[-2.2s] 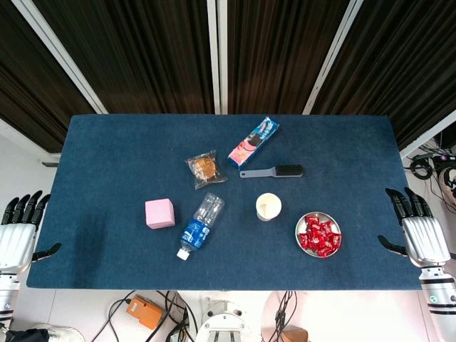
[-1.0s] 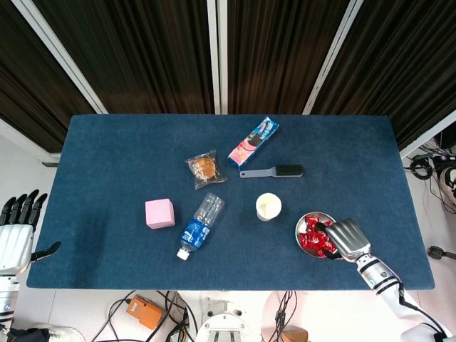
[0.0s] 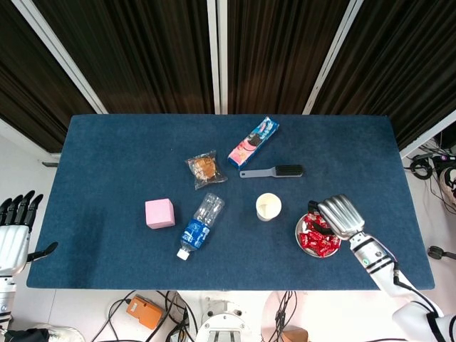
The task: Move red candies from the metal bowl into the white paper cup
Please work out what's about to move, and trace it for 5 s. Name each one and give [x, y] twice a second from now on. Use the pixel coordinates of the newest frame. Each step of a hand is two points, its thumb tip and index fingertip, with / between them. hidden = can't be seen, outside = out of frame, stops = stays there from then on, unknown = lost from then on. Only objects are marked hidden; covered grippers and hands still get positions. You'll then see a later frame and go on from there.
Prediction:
red wrapped candy: [312, 219] [274, 204] [268, 207] stops
red wrapped candy: [324, 228] hidden hidden hidden [324, 229] [323, 228] [310, 219] [276, 202] [264, 203] [264, 207] [266, 209]
left robot hand: [57, 243]/[43, 194] [56, 244]/[41, 195] [55, 243]/[41, 194] [57, 243]/[42, 195] [56, 244]/[41, 196] [54, 245]/[38, 197] [53, 245]/[36, 196] stops
right robot hand: [313, 224]/[311, 212] [274, 207]/[271, 198] [278, 208]/[271, 193] [307, 223]/[300, 204] [327, 238]/[321, 221] [323, 236]/[319, 223] [312, 223]/[311, 216] [280, 206]/[279, 198] [268, 206]/[265, 199] [268, 208]/[263, 199] [289, 216]/[284, 204]

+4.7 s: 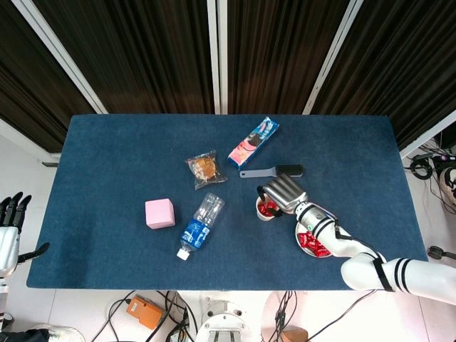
red wrapped candy: hidden hidden [313, 221] [313, 221] [311, 219] [283, 207] [270, 205] stops
right robot hand: [269, 209]/[262, 199] [303, 220]/[298, 208] [323, 228]/[319, 214] [318, 227]/[314, 214] [312, 223]/[309, 213] [284, 211]/[280, 202] [274, 210]/[269, 199] [292, 219]/[285, 202] [308, 242]/[301, 227] [307, 246]/[300, 231] [306, 245]/[302, 231]

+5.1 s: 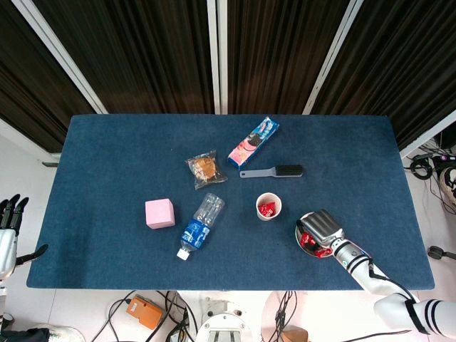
red wrapped candy: [305, 239] [302, 229] [274, 204] [266, 205] stops
red wrapped candy: [313, 237] [314, 234] [314, 233] [314, 233] [314, 233] [314, 233] [314, 232] [294, 208] [273, 203] [268, 205] [268, 205]
right robot hand: [306, 244]/[302, 232] [302, 234]/[300, 222] [275, 209]/[273, 198] [272, 208]/[263, 192] [313, 236]/[307, 218] [319, 238]/[315, 225] [314, 236]/[313, 227] [295, 212]/[293, 203] [275, 208]/[271, 197] [289, 209]/[280, 191] [336, 232]/[328, 216]

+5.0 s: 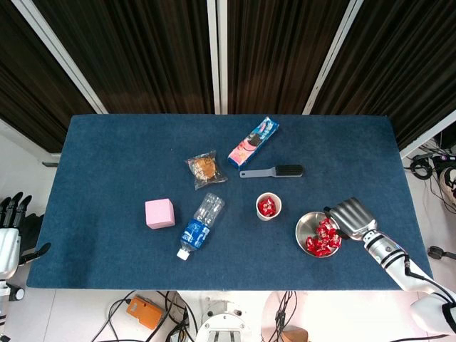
red wrapped candy: [323, 233] [321, 232] [315, 232] [313, 234] [308, 227] [284, 203] [267, 205] stops
right robot hand: [336, 232]/[328, 216] [328, 236]/[317, 218] [320, 234]/[308, 219] [317, 237]/[305, 222] [311, 229]/[304, 218] [285, 206]/[281, 198] [270, 208]/[264, 198] [286, 210]/[278, 196] [329, 225]/[322, 206] [328, 229]/[320, 211] [325, 230]/[319, 214]

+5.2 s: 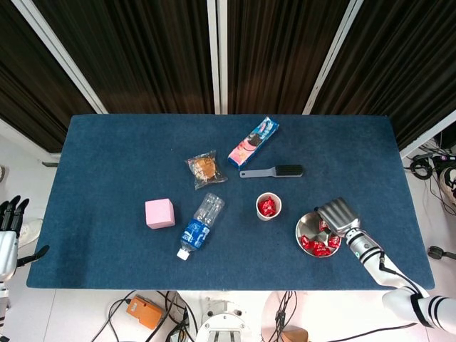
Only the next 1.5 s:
red wrapped candy: [324, 224] [306, 207] [274, 204] [267, 205]
right robot hand: [324, 229]/[319, 215] [305, 212]/[303, 202] [275, 210]/[269, 198] [277, 208]/[268, 193]

